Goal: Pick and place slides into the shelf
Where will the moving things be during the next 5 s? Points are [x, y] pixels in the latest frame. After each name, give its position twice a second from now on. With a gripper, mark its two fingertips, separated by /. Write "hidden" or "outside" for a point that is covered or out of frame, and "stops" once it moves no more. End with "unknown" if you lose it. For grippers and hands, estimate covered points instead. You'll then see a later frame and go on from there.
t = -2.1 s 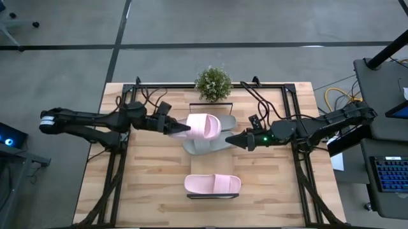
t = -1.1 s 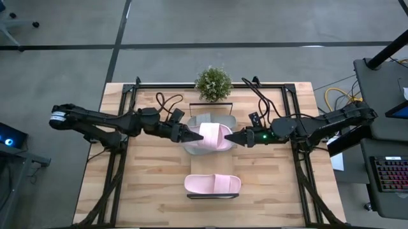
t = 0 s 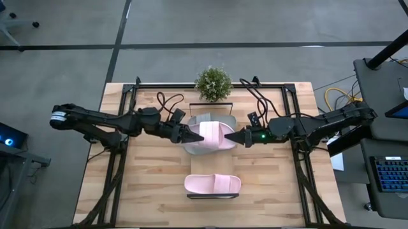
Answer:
pink slide sandal: [208, 135] [208, 142] [208, 150] [208, 138] [209, 143] [213, 149] [216, 156] [218, 159] [216, 162] [212, 165] [209, 168]
robot's left gripper: [203, 137]/[203, 137] [202, 147]/[201, 148] [204, 140]/[198, 142] [183, 118]/[168, 122] [180, 121]/[164, 124] [183, 121]/[167, 125] [183, 119]/[168, 123] [183, 116]/[169, 120] [184, 115]/[170, 119] stops
robot's right gripper: [225, 137]/[225, 137] [226, 144]/[227, 143] [229, 146]/[229, 146] [229, 140]/[229, 140] [230, 146]/[230, 146] [232, 151]/[232, 151] [235, 156]/[235, 156] [236, 158]/[237, 158] [238, 160]/[238, 160] [229, 165]/[229, 165] [225, 168]/[225, 168]

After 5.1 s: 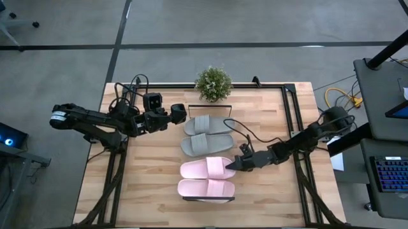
robot's left gripper: [185, 113]/[171, 117] [185, 113]/[171, 117] [185, 113]/[171, 117] [193, 118]/[181, 122] [189, 115]/[177, 119] [190, 118]/[179, 122] [186, 121]/[178, 127] [177, 113]/[174, 120] [172, 110]/[171, 115] [164, 110]/[164, 110] [161, 109]/[161, 109]
robot's right gripper: [226, 168]/[226, 168] [228, 167]/[228, 167] [227, 166]/[228, 166] [226, 166]/[228, 166] [226, 167]/[230, 167] [227, 164]/[232, 165] [237, 155]/[240, 155] [248, 130]/[246, 128] [259, 115]/[258, 113] [264, 112]/[264, 112] [277, 109]/[277, 109]

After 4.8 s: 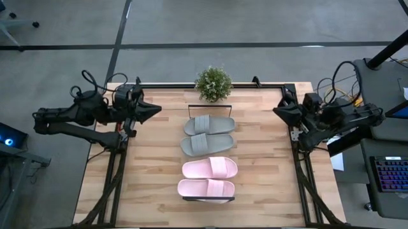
robot's left gripper: [161, 108]/[161, 108] [160, 109]/[160, 109] [158, 112]/[158, 112] [154, 116]/[154, 116] [147, 119]/[147, 119] [150, 124]/[150, 124] [151, 128]/[151, 128] [157, 134]/[157, 134] [162, 141]/[162, 141] [163, 144]/[163, 144] [164, 146]/[164, 146]
robot's right gripper: [272, 110]/[272, 110] [284, 107]/[284, 107] [299, 107]/[299, 107] [295, 112]/[295, 112] [299, 117]/[299, 117] [291, 123]/[291, 123] [288, 127]/[288, 127] [282, 131]/[282, 131] [273, 142]/[273, 142] [265, 150]/[265, 150] [262, 153]/[262, 153]

